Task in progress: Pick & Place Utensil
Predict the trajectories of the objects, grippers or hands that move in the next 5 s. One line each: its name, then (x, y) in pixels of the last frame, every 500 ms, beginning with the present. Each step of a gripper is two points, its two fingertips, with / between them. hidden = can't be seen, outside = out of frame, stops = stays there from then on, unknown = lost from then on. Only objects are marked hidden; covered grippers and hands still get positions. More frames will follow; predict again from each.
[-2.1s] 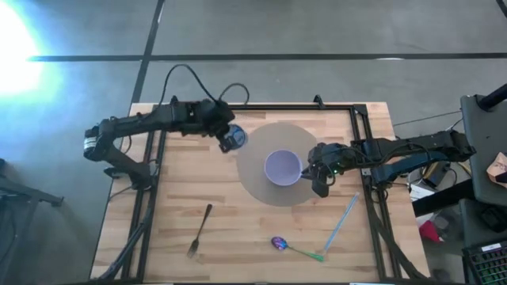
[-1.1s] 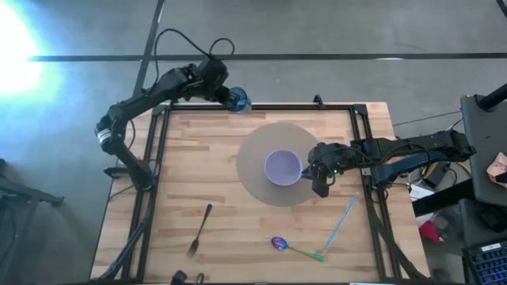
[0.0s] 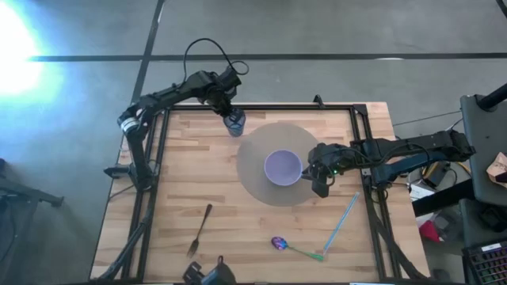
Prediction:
robot's left gripper: (226, 114)/(227, 114) (228, 115)/(228, 115) (228, 115)/(228, 115) (228, 115)/(228, 115) (227, 117)/(227, 117) (226, 117)/(227, 118) (225, 116)/(229, 118) (226, 111)/(230, 114) (224, 106)/(228, 109) (224, 108)/(228, 111) (233, 125)/(236, 131)
robot's right gripper: (302, 178)/(302, 174) (302, 177)/(302, 175) (302, 178)/(302, 174) (302, 177)/(302, 175) (302, 177)/(302, 175) (302, 177)/(302, 175) (302, 177)/(302, 175) (302, 178)/(302, 175) (302, 179)/(302, 176) (305, 191)/(305, 189) (311, 206)/(311, 203)

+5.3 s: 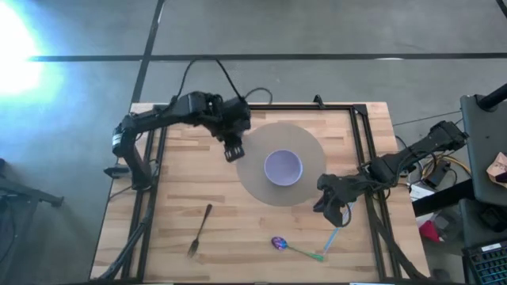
robot's left gripper: (237, 139)/(239, 146) (240, 166)/(241, 173) (236, 180)/(237, 187) (229, 181)/(230, 187) stops
robot's right gripper: (314, 212)/(315, 210) (318, 219)/(318, 216) (318, 230)/(317, 223) (324, 231)/(321, 222) (328, 236)/(324, 228) (331, 244)/(328, 237) (332, 245)/(329, 239) (331, 247)/(329, 241) (332, 244)/(329, 239) (329, 240)/(328, 239) (325, 238)/(325, 238)

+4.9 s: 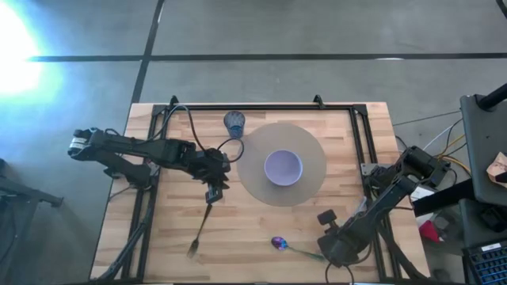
blue straw: (345, 225) (340, 224) (337, 223) hidden hidden hidden hidden (289, 177) (276, 176) (263, 174) (255, 174)
robot's left gripper: (228, 180)/(229, 187) (228, 180)/(229, 187) (228, 180)/(228, 187) (228, 180)/(228, 187) (228, 179)/(228, 187) (239, 175)/(238, 187) (256, 173)/(253, 186) (259, 169)/(257, 183) stops
robot's right gripper: (326, 238)/(326, 238) (319, 235)/(319, 235) (312, 229)/(312, 229) (309, 210)/(309, 210) (301, 200)/(301, 199) (297, 188)/(297, 188) (292, 186)/(292, 186) (288, 178)/(288, 178) (271, 177)/(271, 177) (259, 174)/(259, 174) (253, 173)/(253, 173)

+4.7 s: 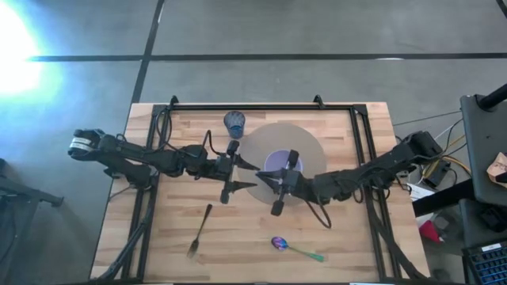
blue straw: (257, 173) (254, 174) (254, 174) (254, 174) (254, 174) (247, 152) (237, 124) (229, 101) (230, 101) (232, 104) (233, 107)
robot's left gripper: (259, 170)/(257, 184) (259, 171)/(257, 182) (258, 177)/(258, 177) (258, 178)/(258, 178) (257, 178)/(257, 178) (255, 165)/(255, 165) (239, 120)/(239, 120) (227, 92)/(227, 92) (230, 92)/(230, 92) (233, 96)/(233, 96) (235, 101)/(235, 101)
robot's right gripper: (256, 173)/(256, 173) (252, 173)/(252, 173) (252, 172)/(252, 172) (252, 173)/(252, 172) (253, 173)/(254, 169) (266, 170)/(270, 160) (283, 183)/(284, 174) (286, 193)/(287, 186) stops

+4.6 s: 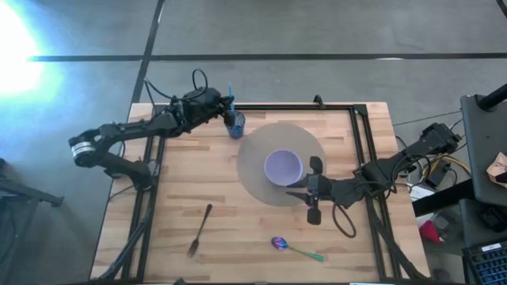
robot's left gripper: (233, 97)/(233, 97) (235, 102)/(236, 102) (235, 103)/(235, 103) (232, 100)/(233, 101) (230, 100)/(234, 102) (227, 102)/(233, 107) (225, 105)/(231, 110) (221, 105)/(227, 109) (212, 103)/(217, 109) (214, 127)/(218, 134) (218, 155)/(220, 163)
robot's right gripper: (287, 192)/(287, 188) (287, 192)/(287, 188) (287, 192)/(287, 188) (287, 193)/(287, 188) (287, 192)/(287, 189) (287, 193)/(287, 188) (287, 192)/(287, 188) (287, 193)/(287, 188) (287, 195)/(287, 191) (290, 210)/(290, 206) (294, 218)/(293, 214)

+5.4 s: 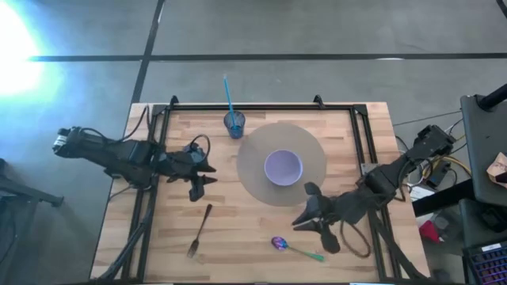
robot's right gripper: (294, 229)/(293, 225) (293, 233)/(293, 229) (304, 236)/(304, 233) (301, 242)/(302, 236) (300, 247)/(301, 238) (296, 254)/(298, 247) (295, 253)/(296, 247) (301, 250)/(301, 243) (299, 255)/(299, 249) (297, 251)/(298, 246) (298, 245)/(299, 243)

